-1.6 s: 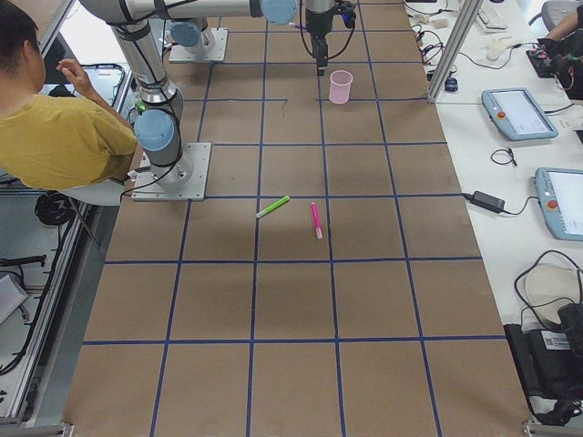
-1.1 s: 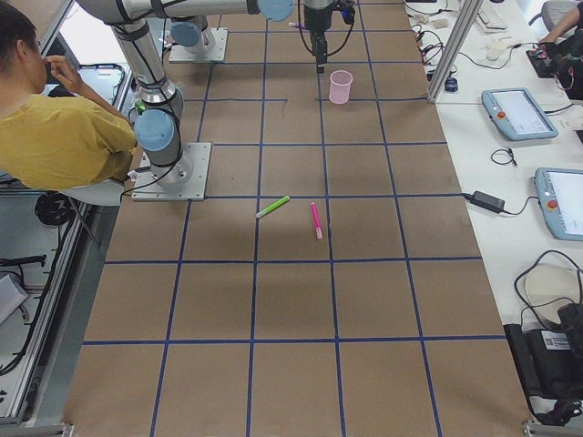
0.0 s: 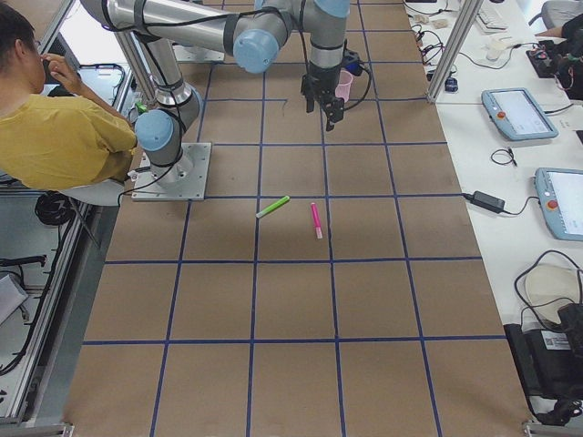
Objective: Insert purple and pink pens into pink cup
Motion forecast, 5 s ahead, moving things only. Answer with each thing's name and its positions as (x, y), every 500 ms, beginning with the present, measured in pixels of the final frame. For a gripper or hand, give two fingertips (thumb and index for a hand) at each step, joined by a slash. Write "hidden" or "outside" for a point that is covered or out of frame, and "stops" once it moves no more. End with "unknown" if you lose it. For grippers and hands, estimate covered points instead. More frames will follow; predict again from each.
pink pen: (316, 220) (316, 220) (316, 220) (316, 220) (316, 220) (316, 220) (316, 220) (317, 220) (323, 217) (330, 189) (336, 153)
human hand on the left: (51, 71)/(41, 57) (72, 84)/(67, 73) (93, 98)/(92, 89) outside outside outside outside outside outside outside outside
robot's left gripper: outside outside outside outside outside (321, 4)/(318, 16) (323, 16)/(316, 26) (325, 22)/(316, 31) (324, 24)/(315, 33) (316, 23)/(308, 31) (312, 26)/(306, 33)
robot's right gripper: (311, 112)/(329, 129) (303, 164)/(333, 171) (305, 188)/(333, 183) (302, 203)/(327, 195) (301, 208)/(325, 202) (303, 214)/(326, 208) (304, 216)/(323, 211) (311, 216)/(317, 214) (316, 213)/(321, 211) (330, 194)/(335, 193) (336, 140)/(341, 139)

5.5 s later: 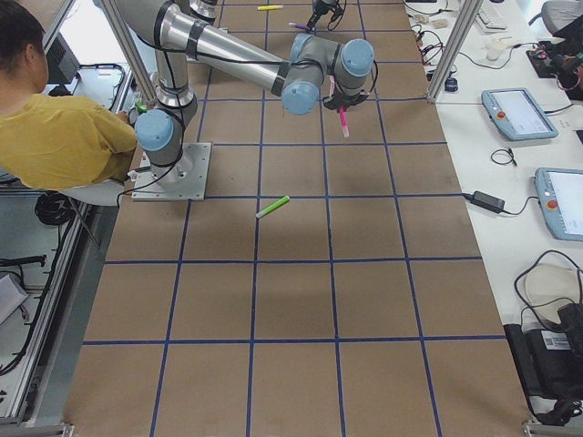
pink pen: (343, 120) (344, 102) (345, 85) (346, 78) (344, 82) stops
robot's left gripper: (309, 30)/(307, 33) (311, 30)/(309, 31) (312, 24)/(311, 26) (312, 22)/(311, 24) (314, 21)/(313, 22) (315, 20)/(313, 22) (315, 19)/(313, 21) (315, 18)/(314, 20) (319, 18)/(318, 20) (329, 21)/(328, 23) (345, 37)/(344, 38)
robot's right gripper: (340, 86)/(345, 86) (343, 48)/(347, 47) (345, 50)/(350, 49) (342, 53)/(347, 52) (340, 53)/(345, 53) (339, 49)/(359, 52) (340, 48)/(363, 59) (312, 54)/(334, 69) (306, 62)/(319, 81) (316, 54)/(322, 72) (324, 47)/(328, 65)

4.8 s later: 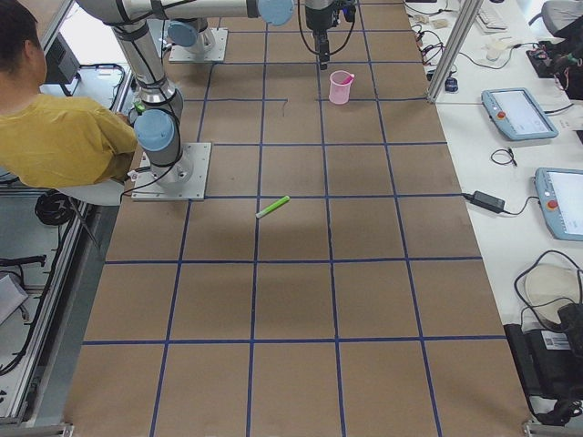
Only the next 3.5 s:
purple pen: hidden (344, 53) (345, 58) (347, 64) (345, 73) (342, 83) (341, 87) (341, 87)
robot's left gripper: (339, 31)/(338, 32) (355, 43)/(353, 44) (360, 52)/(358, 53) (359, 56)/(358, 57) (359, 59)/(358, 60) (359, 59)/(356, 62) (362, 48)/(354, 57) (344, 22)/(339, 33)

